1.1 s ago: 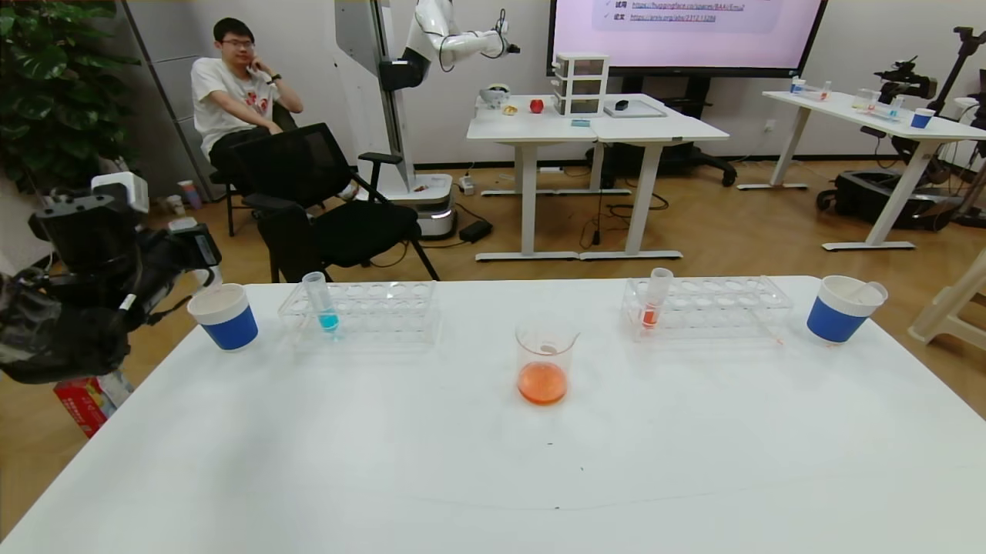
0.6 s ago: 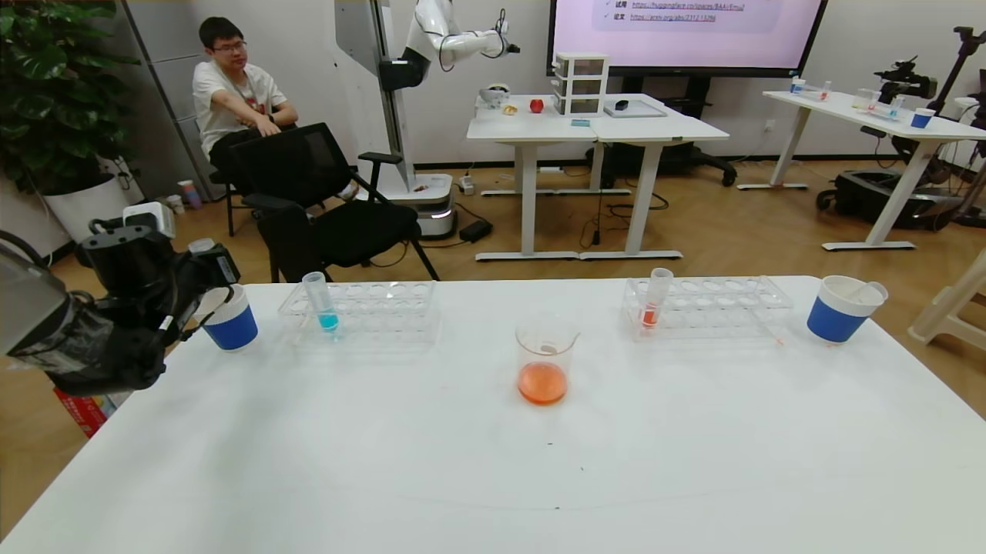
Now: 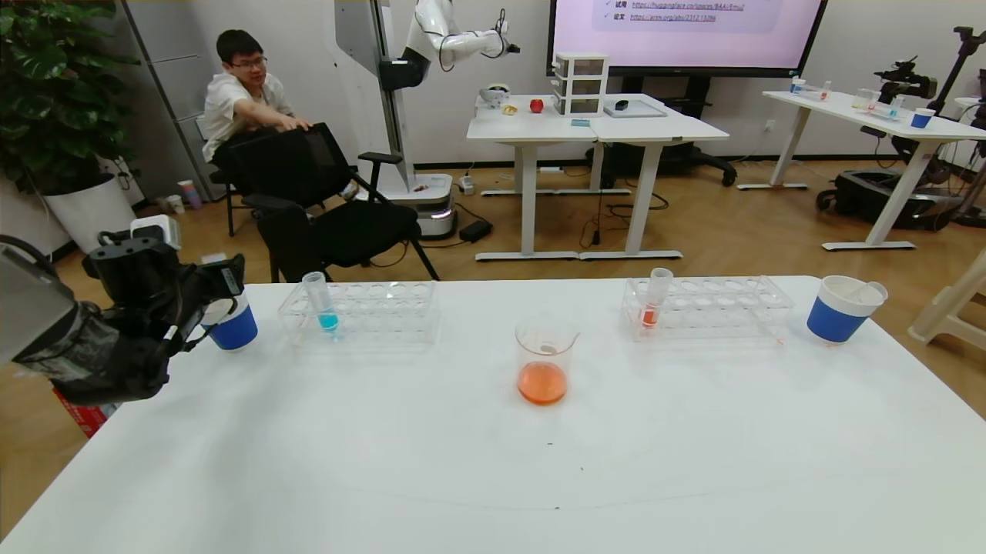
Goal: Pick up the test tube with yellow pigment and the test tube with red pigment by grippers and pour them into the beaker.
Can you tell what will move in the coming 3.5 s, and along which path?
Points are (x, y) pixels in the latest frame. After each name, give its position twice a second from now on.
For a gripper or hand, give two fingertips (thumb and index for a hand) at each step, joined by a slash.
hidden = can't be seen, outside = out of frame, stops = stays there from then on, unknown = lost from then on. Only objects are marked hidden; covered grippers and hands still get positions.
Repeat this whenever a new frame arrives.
black office chair: (320, 212) (310, 212) (288, 212) (235, 214) (189, 213) (177, 211) (169, 210) (163, 209)
human hand on the left: (294, 123)/(305, 129) (283, 123)/(289, 131) (256, 123)/(259, 132) (207, 123)/(201, 134) (155, 123)/(139, 131) (129, 128)/(112, 135) (108, 133)/(90, 140) (91, 137)/(72, 145)
human hand on the right: (302, 123)/(311, 128) (289, 122)/(294, 130) (276, 126)/(271, 134) stops
robot's left gripper: (193, 268)/(240, 258) (190, 243)/(258, 230) (257, 196)/(329, 188) (164, 148)/(261, 145) outside/(66, 153) outside outside outside

